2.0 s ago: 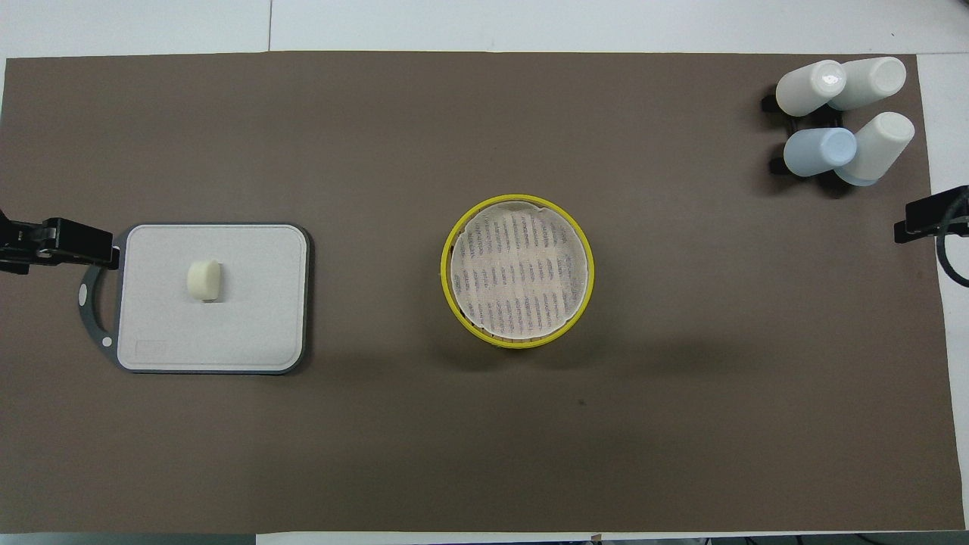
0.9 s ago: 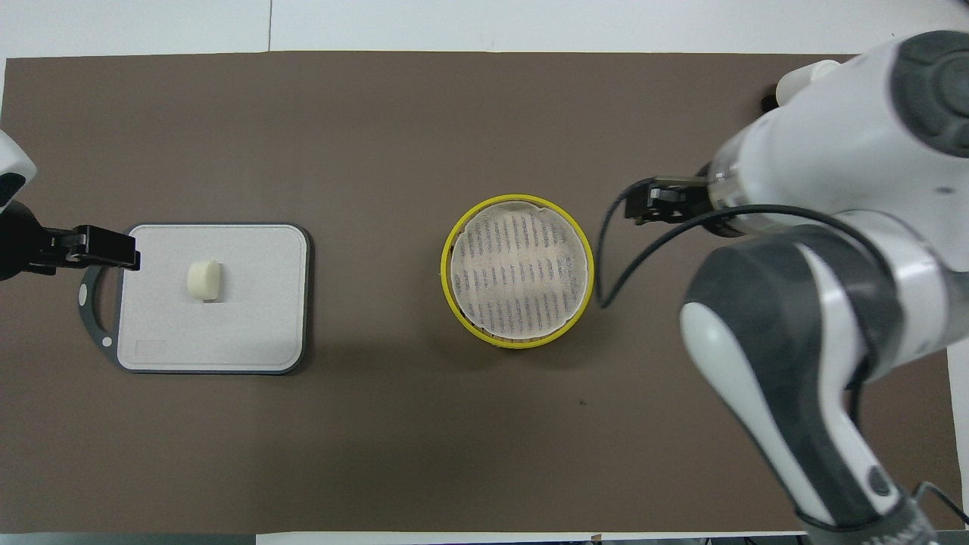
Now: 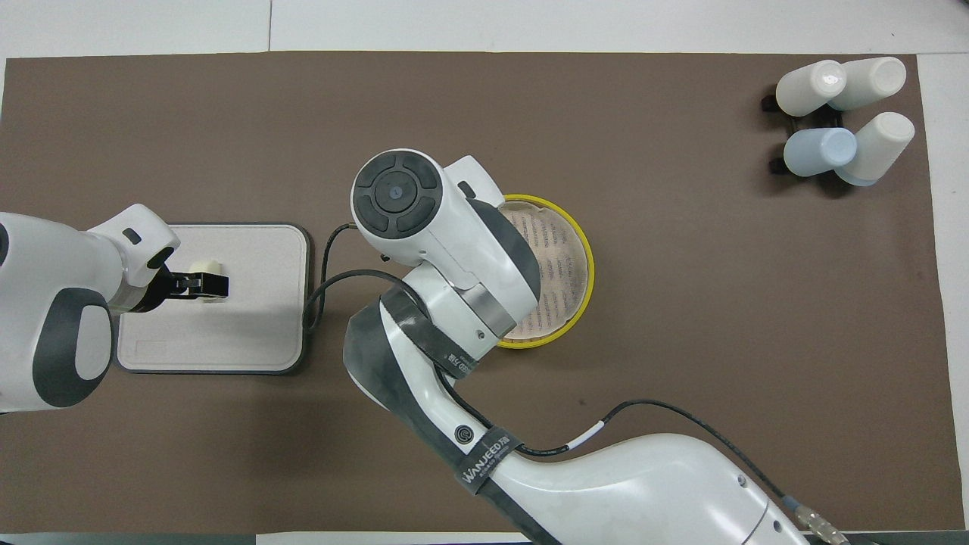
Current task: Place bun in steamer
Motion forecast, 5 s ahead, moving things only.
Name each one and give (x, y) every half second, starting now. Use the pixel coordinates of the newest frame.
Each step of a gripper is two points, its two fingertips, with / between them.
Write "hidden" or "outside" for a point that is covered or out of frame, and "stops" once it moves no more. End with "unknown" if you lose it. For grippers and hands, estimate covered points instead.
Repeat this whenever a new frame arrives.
small white bun: (204, 280) (204, 280) (204, 280) (206, 278) (211, 262) (215, 248) hidden hidden hidden hidden (497, 272)
yellow-rimmed steamer lid: (518, 269) (518, 269) (518, 269) (524, 266) hidden hidden (806, 156) (807, 154) (806, 155) (789, 159) (689, 196)
robot's left gripper: (220, 289)/(162, 291) (241, 289)/(188, 290) (239, 291)/(186, 293) (238, 288)/(195, 289) (223, 282)/(210, 282) (265, 233)/(251, 236) (454, 248)/(440, 252) (507, 278)/(493, 280) (520, 278)/(489, 283) (504, 266)/(447, 278) (349, 242)/(283, 265)
robot's right gripper: (471, 252)/(410, 244) (468, 266)/(411, 260) (448, 274)/(426, 272) (457, 256)/(452, 255) (585, 176)/(579, 176) (692, 165)/(686, 166) (719, 168)/(712, 168) (725, 167)/(719, 167) (723, 169)/(716, 169) (715, 168)/(709, 168) (581, 200)/(575, 199)

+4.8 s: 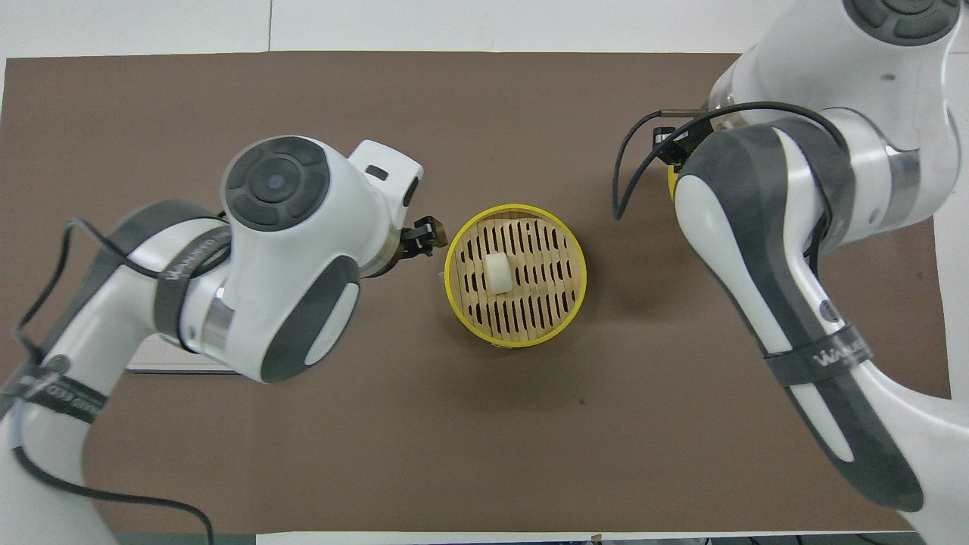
yellow-rimmed steamer lid: (768, 163) (596, 235) (522, 263) (517, 266) stops
robot's left gripper: (425, 248)/(363, 268) (252, 236)/(183, 255) (135, 247)/(57, 255) (111, 259)/(27, 256) (118, 282)/(35, 275) (126, 272)/(45, 265) (123, 262)/(41, 256) stops
robot's right gripper: (678, 169)/(672, 168) (486, 246)/(481, 245) (452, 251)/(447, 250) (449, 258)/(443, 258) (445, 267)/(440, 266) (449, 264)/(443, 264) (450, 263)/(445, 263) (510, 222)/(458, 218) (746, 149)/(670, 152) (935, 162)/(851, 168) outside/(904, 236)

